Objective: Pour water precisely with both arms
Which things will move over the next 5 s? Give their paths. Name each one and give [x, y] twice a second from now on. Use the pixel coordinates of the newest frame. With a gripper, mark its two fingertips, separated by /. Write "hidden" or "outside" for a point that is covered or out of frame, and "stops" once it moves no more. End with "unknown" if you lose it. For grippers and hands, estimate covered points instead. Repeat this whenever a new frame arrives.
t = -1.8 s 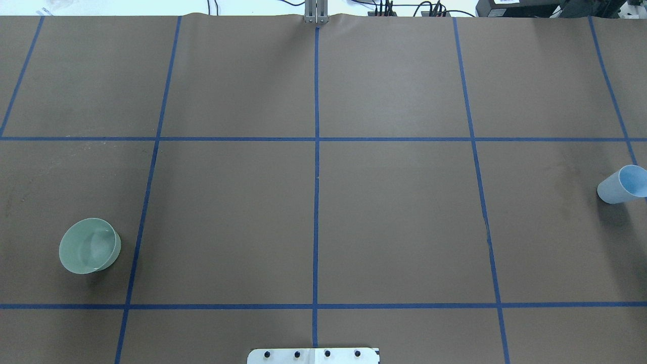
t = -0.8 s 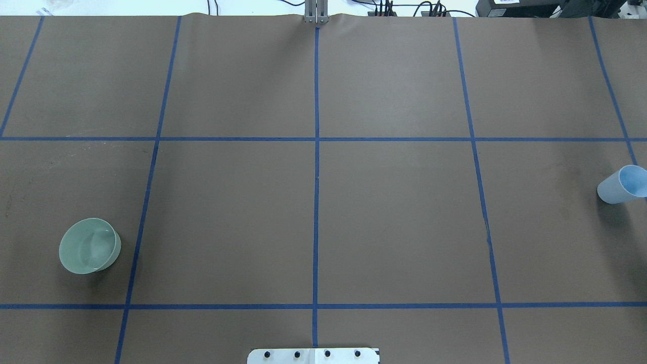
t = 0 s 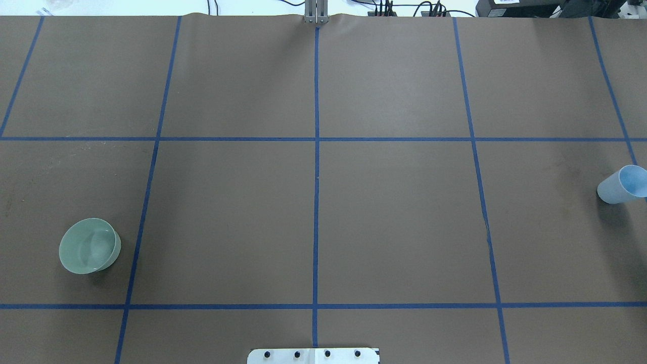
pale green bowl: [90, 246] [90, 246] [90, 246] [90, 246] [90, 246] [90, 246] [91, 240] [93, 233] [162, 193] [272, 175] [311, 169]
robot's left gripper: outside outside/[27, 162] [18, 214]/[52, 212] [36, 235]/[68, 236] [44, 242]/[73, 243] [55, 248]/[78, 250] [68, 250]/[70, 250] [67, 243]/[68, 243] [133, 198]/[134, 198] [252, 183]/[253, 182] [291, 177]/[292, 177]

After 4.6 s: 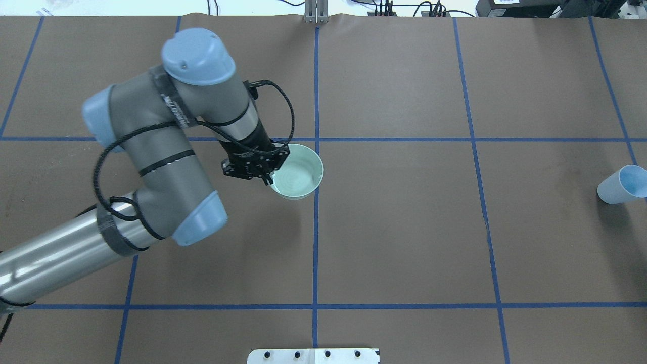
pale green bowl: [296, 172] [315, 168] stops
robot's left gripper: [270, 180]/[271, 180] [291, 177]/[292, 176] [291, 178]/[292, 178] [293, 179]/[294, 179] [294, 179]/[297, 178] [281, 166]/[315, 152] [270, 149]/[309, 132] [244, 144]/[283, 126] [218, 151]/[258, 134] [209, 156]/[249, 139] [205, 158]/[245, 141]

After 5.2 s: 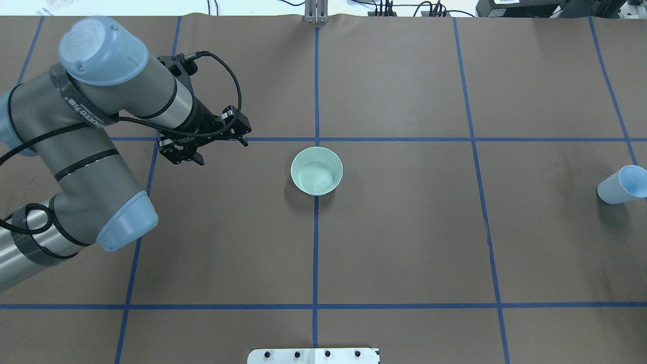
robot's right gripper: outside [632, 206]/outside [622, 207]/outside [615, 203]/outside [613, 201]/outside [606, 198]/outside [604, 195]/[646, 201] [600, 195]/[642, 200] [600, 195]/[642, 200] [600, 192]/[642, 196] [602, 187]/[644, 192]

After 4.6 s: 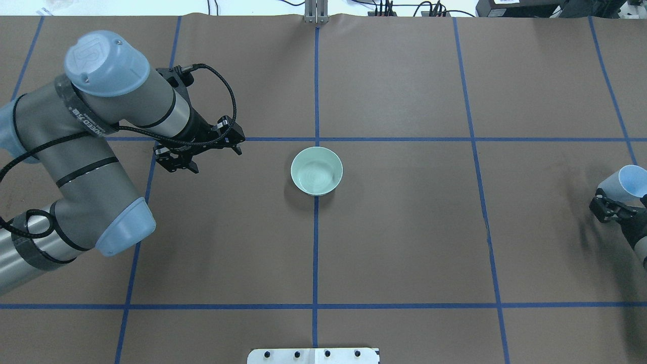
light blue cup: [623, 184] [623, 184] [624, 184] [628, 180] [626, 164] [594, 133] [548, 113] [471, 114] [416, 132] [372, 159] [345, 176]
robot's left gripper: [198, 168]/[237, 152] [198, 168]/[237, 152] [199, 168]/[238, 152] [200, 169]/[239, 153] [200, 168]/[239, 152] [201, 169]/[240, 153] [191, 167]/[231, 154] [116, 149]/[158, 148] [65, 136]/[108, 139] [51, 138]/[95, 140] [50, 138]/[94, 141]
robot's right gripper: [600, 191]/[641, 195] [601, 186]/[643, 191] [599, 182]/[640, 187] [605, 180]/[641, 183] [614, 164]/[646, 165] [599, 139]/[629, 132] [528, 113]/[553, 99] [458, 114]/[480, 99] [364, 157]/[386, 138] [338, 175]/[361, 156] [334, 190]/[356, 171]

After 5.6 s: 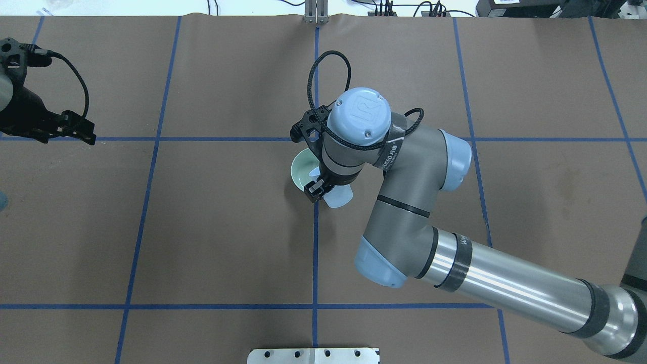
light blue cup: [332, 186] hidden hidden hidden hidden hidden hidden [354, 160] [433, 145] [513, 130] [559, 147]
robot's left gripper: [49, 138]/[92, 140] [47, 136]/[91, 138] [46, 135]/[90, 137] [46, 134]/[89, 136] [46, 133]/[90, 135] [46, 134]/[90, 135] [47, 134]/[91, 136] [49, 134]/[93, 135] [55, 132]/[99, 131] [75, 139]/[119, 136] [94, 147]/[137, 142]
robot's right gripper: [320, 195]/[342, 178] [322, 200]/[345, 182] [323, 201]/[347, 183] [319, 194]/[343, 176] [325, 196]/[349, 178] [323, 196]/[347, 177] [315, 188]/[340, 170] [333, 162]/[360, 146] [410, 125]/[443, 115] [492, 112]/[528, 116] [543, 142]/[579, 150]

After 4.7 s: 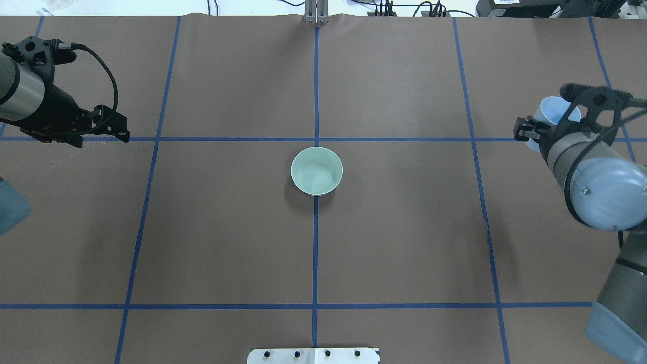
light blue cup: [552, 122] [566, 170] [559, 199] [556, 208] stops
robot's left gripper: [84, 143]/[127, 138] [107, 153]/[150, 148] [121, 160]/[164, 155] [134, 162]/[176, 158] [134, 163]/[176, 158] [134, 163]/[176, 158] [155, 171]/[197, 165] [241, 176]/[281, 167] [273, 169]/[310, 160] [275, 175]/[309, 167] [290, 179]/[301, 176]
robot's right gripper: [526, 121]/[562, 127] [545, 165]/[580, 174] [537, 196]/[570, 204] [539, 203]/[572, 210] [533, 204]/[575, 214] [543, 202]/[588, 213] [559, 187]/[610, 196] [579, 138]/[637, 140] [608, 112]/outside [621, 109]/outside [621, 115]/outside

